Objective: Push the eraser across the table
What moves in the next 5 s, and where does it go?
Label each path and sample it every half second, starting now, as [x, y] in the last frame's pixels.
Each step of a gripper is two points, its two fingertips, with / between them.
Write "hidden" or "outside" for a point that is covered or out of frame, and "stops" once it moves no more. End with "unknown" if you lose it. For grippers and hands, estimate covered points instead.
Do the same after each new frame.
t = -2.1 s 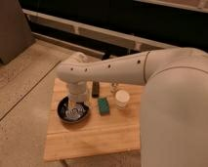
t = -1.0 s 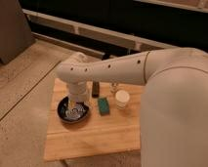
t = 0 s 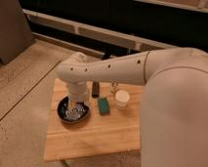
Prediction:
robot's right gripper: [72, 111]/[92, 108] [72, 111]/[92, 108] [71, 104]/[91, 102] [71, 104]/[91, 102] [80, 98]/[97, 98] [98, 92]/[101, 92] [99, 92]/[101, 92] [100, 86]/[101, 86] [96, 85]/[98, 85] [92, 87]/[94, 87] [93, 90]/[94, 91]

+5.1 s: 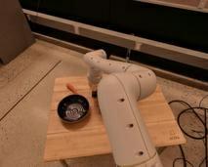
black eraser: [95, 90] hidden [99, 83] [99, 83] hidden hidden hidden hidden [97, 80] stops
robot's right gripper: [93, 91]/[94, 91] [94, 93]/[95, 93] [96, 85]/[98, 85] [96, 75]/[97, 75] [103, 79]/[105, 79] [101, 90]/[103, 90] [104, 94]/[106, 94] [101, 93]/[103, 93] [94, 80]/[96, 80] [90, 69]/[91, 68] [94, 79]/[96, 79]

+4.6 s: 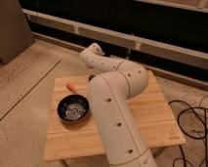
black eraser: [97, 79] [97, 79] [97, 79] [97, 79] [97, 79] [97, 79] [95, 76] stops
robot's right gripper: [89, 70]/[91, 69] [97, 82]/[98, 82] [103, 95]/[105, 95] [98, 87]/[100, 87] [96, 89]/[97, 89] [98, 83]/[100, 83] [91, 74]/[92, 73] [98, 79]/[99, 79] [97, 81]/[99, 81] [96, 79]/[98, 79] [96, 76]/[98, 76]

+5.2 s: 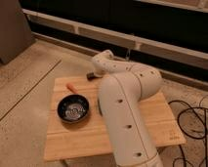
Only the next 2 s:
robot's right gripper: [96, 76]/[98, 76] [98, 77]/[99, 77] [96, 75]/[97, 76] [94, 75]/[95, 75] [93, 68]/[94, 68]

